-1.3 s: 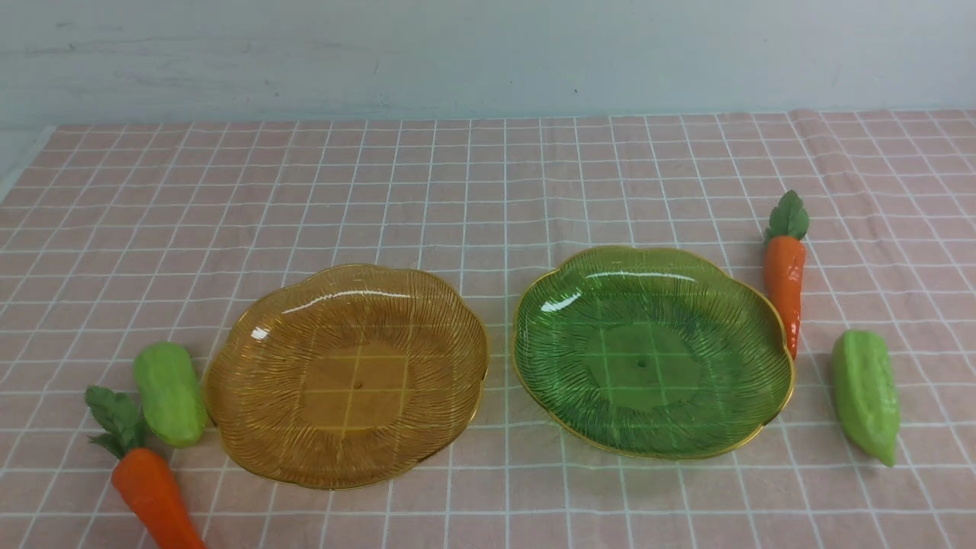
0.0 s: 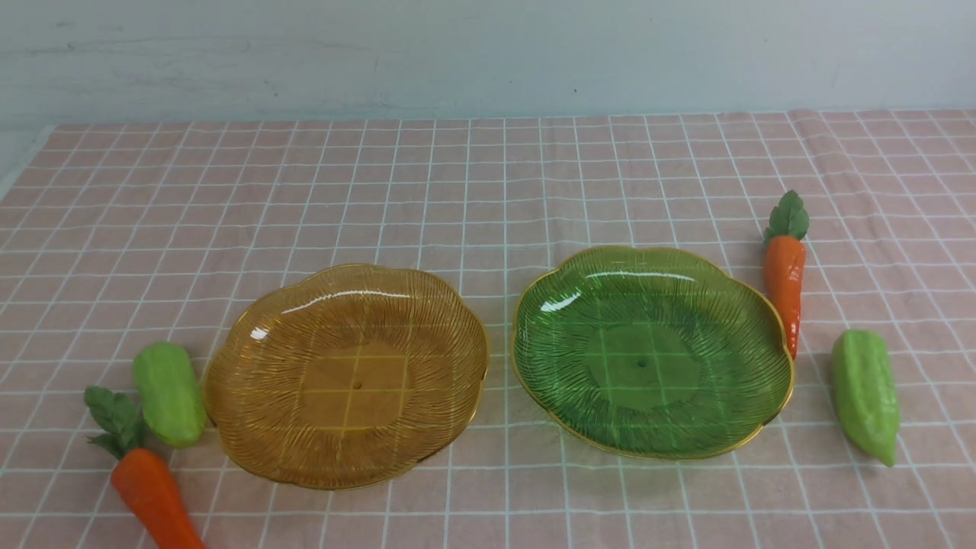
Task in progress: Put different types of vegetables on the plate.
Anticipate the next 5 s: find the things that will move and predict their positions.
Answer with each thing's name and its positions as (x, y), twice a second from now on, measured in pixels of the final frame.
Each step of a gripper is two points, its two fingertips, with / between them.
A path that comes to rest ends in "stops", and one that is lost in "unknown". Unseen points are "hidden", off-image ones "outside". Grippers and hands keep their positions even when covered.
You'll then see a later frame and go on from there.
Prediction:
orange carrot with green leaves: (148, 480) (148, 480) (148, 480) (156, 468) (194, 405) (233, 343) (287, 293) (342, 355) (347, 371) stops
orange carrot with green leaves: (785, 270) (785, 270) (785, 270) (785, 270) (785, 270) (785, 270) (785, 270) (785, 270) (804, 200) (635, 254) (418, 344)
robot's left gripper: outside (152, 402)/(152, 402) outside (130, 531)/(180, 518) outside (113, 504)/(141, 497) (281, 343)/(304, 343) (317, 351)/(373, 350) (215, 293)/(217, 293) (33, 372)/(35, 372) (68, 376)/(124, 352)
robot's right gripper: outside outside outside outside outside outside (876, 178)/(901, 181) (772, 250)/(830, 260) (774, 208)/(805, 215) (569, 152)/(602, 159) (380, 293)/(429, 289)

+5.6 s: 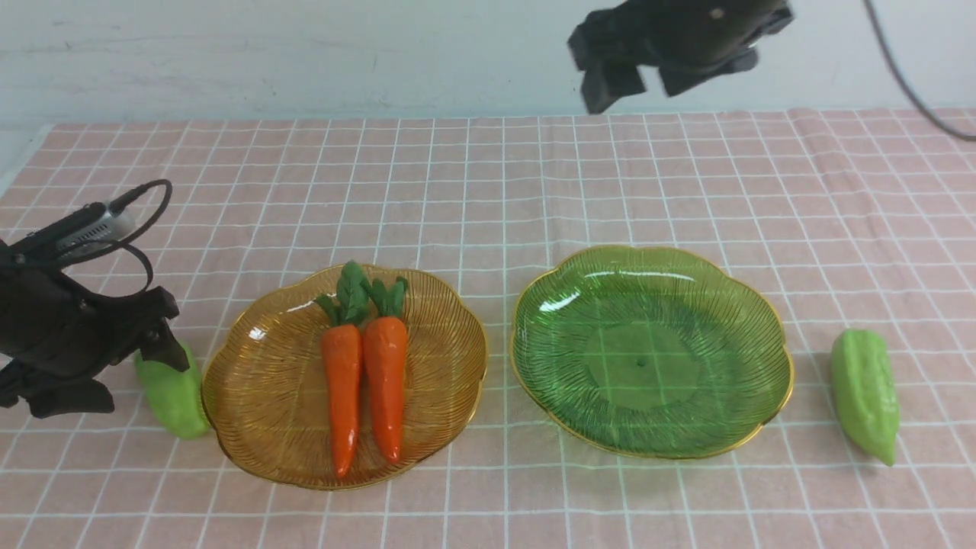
green ridged gourd: (172, 386) (162, 389) (405, 335) (573, 335) (604, 362) (598, 366) (590, 372) stops
green ridged gourd: (865, 393) (865, 393) (865, 393) (865, 390) (805, 332) (708, 360) (644, 310) stops
robot's left gripper: (125, 394)/(187, 358) (145, 345)/(177, 328) (545, 282)/(580, 282) (574, 317)/(626, 323) (437, 140)/(437, 140) (267, 240)/(267, 240) (166, 332)/(166, 332) (149, 336)/(149, 336) (12, 350)/(12, 350) outside outside
robot's right gripper: (619, 92)/(687, 76) (926, 302)/outside (850, 380)/(912, 387) (835, 317)/(885, 326) (700, 315)/(756, 326) (784, 202)/(814, 202) outside outside outside stops

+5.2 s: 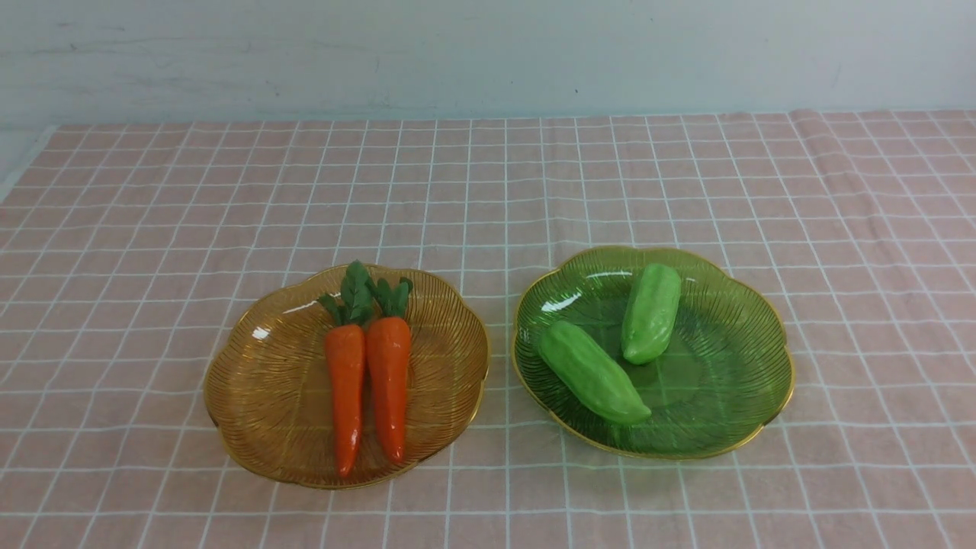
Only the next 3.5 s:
robot's left gripper: (31, 504)/(31, 504) outside stops

